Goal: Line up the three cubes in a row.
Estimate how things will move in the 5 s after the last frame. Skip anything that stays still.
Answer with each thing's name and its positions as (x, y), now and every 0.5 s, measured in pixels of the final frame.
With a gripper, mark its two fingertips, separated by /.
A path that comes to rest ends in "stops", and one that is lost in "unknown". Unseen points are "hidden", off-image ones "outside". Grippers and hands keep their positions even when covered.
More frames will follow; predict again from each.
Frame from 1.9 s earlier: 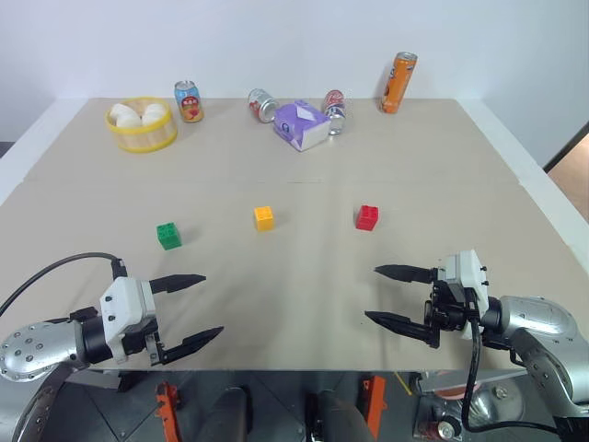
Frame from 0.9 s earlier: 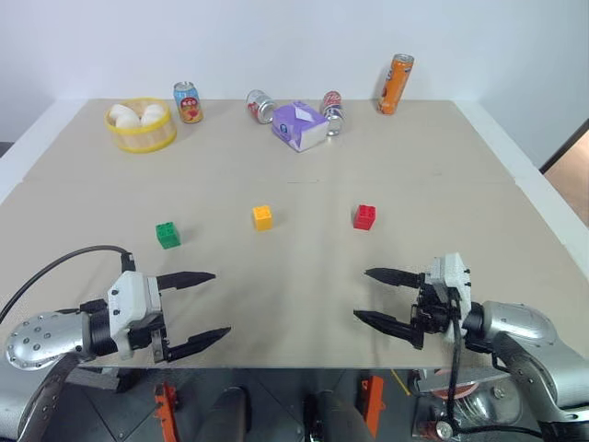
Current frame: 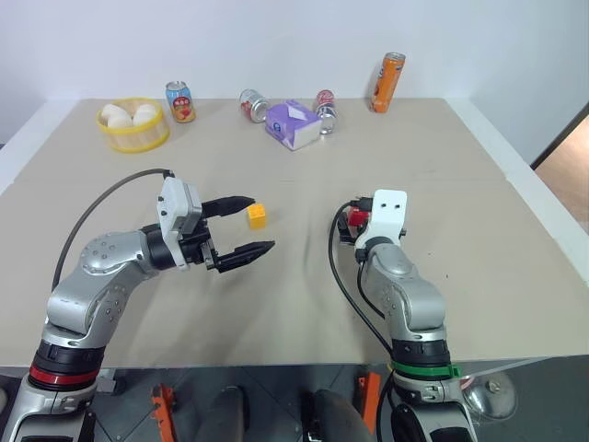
red cube: (359, 215) (354, 214) (342, 218) (329, 222) (321, 274) (317, 280) (315, 279) stops
green cube: hidden (156, 236) (152, 237) (148, 239) (146, 239) (146, 239) (146, 239) (146, 239) (143, 239) hidden (148, 233)
yellow cube: (257, 216) (252, 216) (249, 216) (246, 216) (242, 216) (242, 216) stops
left gripper: (255, 200)/(275, 242) (257, 203)/(275, 245) (249, 219)/(263, 264) (242, 235)/(251, 283) (234, 258)/(242, 309) (231, 265)/(240, 317) (167, 230)/(188, 268) (92, 211)/(138, 215) (116, 226)/(164, 223) (122, 238)/(171, 232) (130, 237)/(164, 233)
right gripper: (379, 212)/(341, 213) (375, 207)/(337, 206) (354, 211)/(326, 219) (333, 215)/(316, 231) (318, 262)/(313, 286) (310, 267)/(314, 303) (283, 221)/(291, 267) (254, 189)/(248, 237) (253, 185)/(244, 230) stops

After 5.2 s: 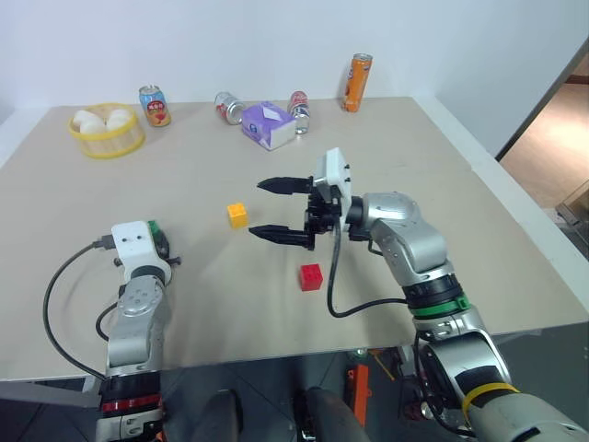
green cube: (148, 233) (244, 251) (260, 280) stops
yellow cube: (237, 215) (235, 215) (235, 215) (235, 215) (235, 215) (237, 215) (237, 215) (226, 228) (214, 247) (208, 270) (202, 288)
left gripper: (137, 234)/(159, 231) (239, 246)/(255, 262) (257, 272)/(267, 292) (257, 268)/(266, 294) (252, 252)/(259, 290) (231, 194)/(248, 219) (236, 211)/(249, 234) (223, 226)/(233, 242) (211, 242)/(220, 260) (205, 264)/(213, 284) (201, 279)/(208, 303)
right gripper: (257, 185)/(248, 229) (311, 215)/(313, 264) (320, 220)/(320, 269) (322, 216)/(321, 264) (326, 203)/(325, 252) (321, 179)/(316, 221) (318, 174)/(313, 218) (320, 187)/(316, 233) (318, 200)/(317, 249) (314, 210)/(315, 260) (310, 219)/(314, 269)

